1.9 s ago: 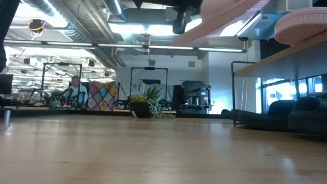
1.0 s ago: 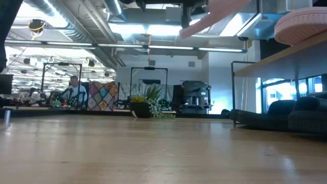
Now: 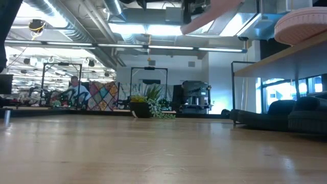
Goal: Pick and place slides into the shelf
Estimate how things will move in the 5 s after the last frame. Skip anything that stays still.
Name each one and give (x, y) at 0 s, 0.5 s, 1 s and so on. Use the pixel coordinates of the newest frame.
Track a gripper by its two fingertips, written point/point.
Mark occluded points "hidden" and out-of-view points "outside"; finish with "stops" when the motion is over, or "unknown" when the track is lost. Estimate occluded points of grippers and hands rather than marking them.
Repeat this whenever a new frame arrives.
pink slide sandal: (219, 8) (219, 7) (220, 6) (223, 8) (232, 6) (242, 4) (258, 6) (282, 23) (289, 37) (286, 41) (286, 42)
robot's left gripper: outside outside outside outside outside (189, 16)/outside (181, 5)/outside outside outside stops

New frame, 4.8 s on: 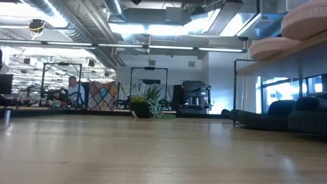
robot's left gripper: outside outside outside outside outside outside outside outside outside (112, 12)/outside (101, 20)/(102, 10)
robot's right gripper: outside outside outside outside outside/(314, 13) outside outside outside (237, 5)/(244, 11) (268, 10)/(279, 12) (282, 21)/(295, 22)

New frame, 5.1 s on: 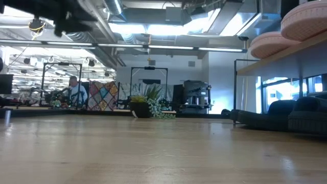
robot's left gripper: (96, 28)/(100, 20) (93, 54)/(99, 49) (92, 56)/(97, 50) (87, 51)/(91, 45) (84, 57)/(89, 52) (85, 65)/(90, 59) (84, 68)/(90, 63) (85, 69)/(90, 62) (87, 68)/(91, 61) stops
robot's right gripper: (284, 20)/(298, 21) (290, 22)/(305, 21) (289, 25)/(305, 25) (303, 18)/(320, 19) (291, 35)/(306, 38) (289, 35)/(304, 37) (289, 37)/(304, 39) (285, 49)/(300, 51) (284, 60)/(300, 61) (280, 62)/(294, 63) (281, 67)/(295, 68)

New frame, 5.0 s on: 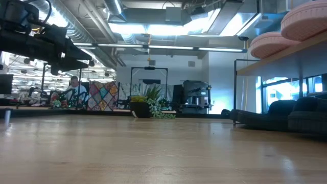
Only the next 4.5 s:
robot's right gripper: (281, 67)/(295, 68) (283, 60)/(297, 60) (284, 63)/(299, 64) (284, 69)/(299, 68) stops

